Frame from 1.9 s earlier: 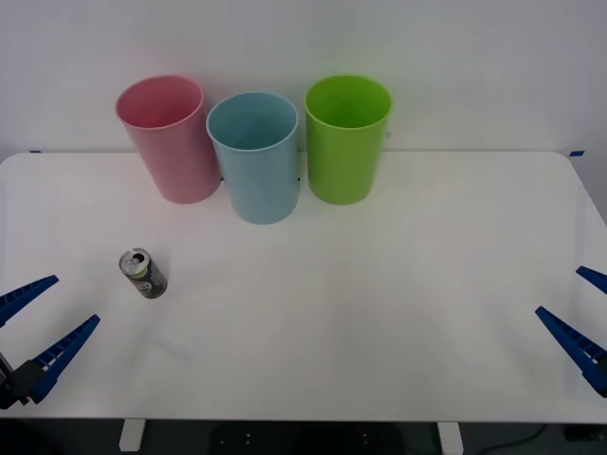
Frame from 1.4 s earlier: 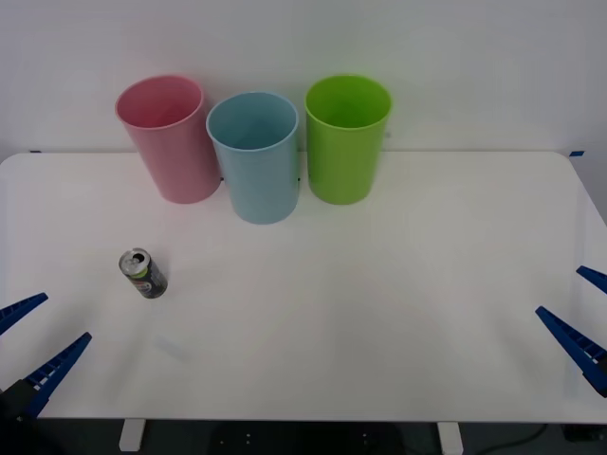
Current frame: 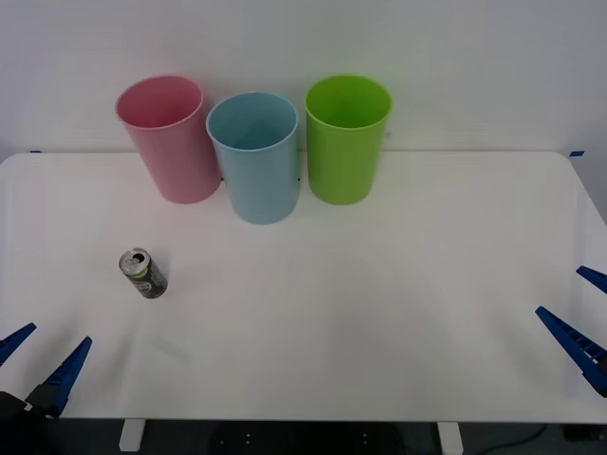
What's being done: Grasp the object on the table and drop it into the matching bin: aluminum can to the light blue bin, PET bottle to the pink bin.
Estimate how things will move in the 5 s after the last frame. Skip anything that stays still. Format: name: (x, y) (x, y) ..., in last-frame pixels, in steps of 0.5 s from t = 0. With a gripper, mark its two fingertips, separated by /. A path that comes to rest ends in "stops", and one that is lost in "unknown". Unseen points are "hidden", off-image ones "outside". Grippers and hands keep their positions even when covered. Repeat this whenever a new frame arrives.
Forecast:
aluminum can: (143, 273) (143, 273) (143, 273) (143, 273) (143, 273) (143, 273) (143, 273) (142, 274) (137, 265) (131, 247) (122, 221)
robot's left gripper: (85, 342)/(34, 329) (113, 317)/(60, 307) (131, 302)/(81, 293) (147, 292)/(101, 284) (161, 278)/(116, 270) (171, 269)/(128, 260) (170, 268)/(134, 261) (154, 266)/(151, 266) (154, 262)/(151, 261) (148, 242)/(145, 241) (139, 212)/(135, 211)

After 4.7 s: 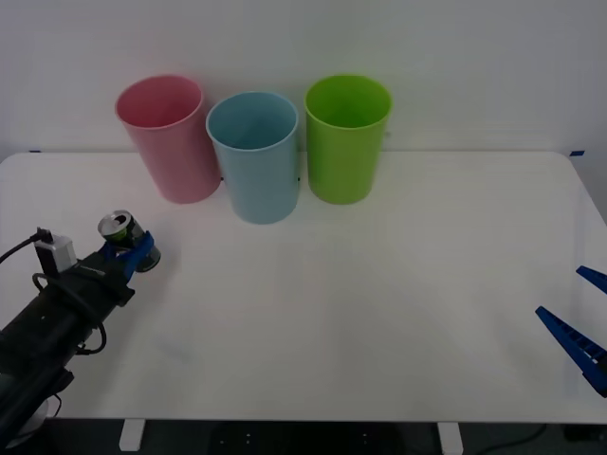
aluminum can: (129, 241) (119, 210) (115, 173) (142, 131) (170, 89) (198, 59) (218, 54) (227, 52) hidden hidden hidden
robot's left gripper: (145, 232)/(141, 232) (136, 200)/(132, 199) (127, 160)/(124, 160) (135, 112)/(131, 112) (182, 61)/(178, 61) (214, 51)/(210, 51) (238, 44)/(234, 43) (240, 45)/(233, 44) (267, 50)/(218, 43) (269, 51)/(218, 45) (263, 72)/(215, 63)

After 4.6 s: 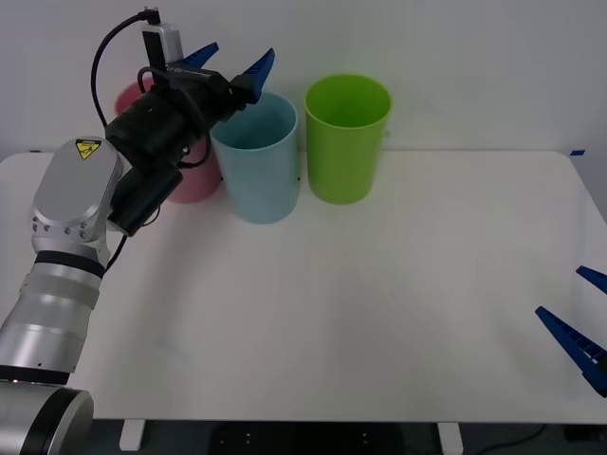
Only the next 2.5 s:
robot's left gripper: (269, 53)/(218, 47) (260, 77)/(212, 67) (191, 105)/(147, 93) (125, 150)/(78, 132) (86, 203)/(36, 178) (51, 244)/outside

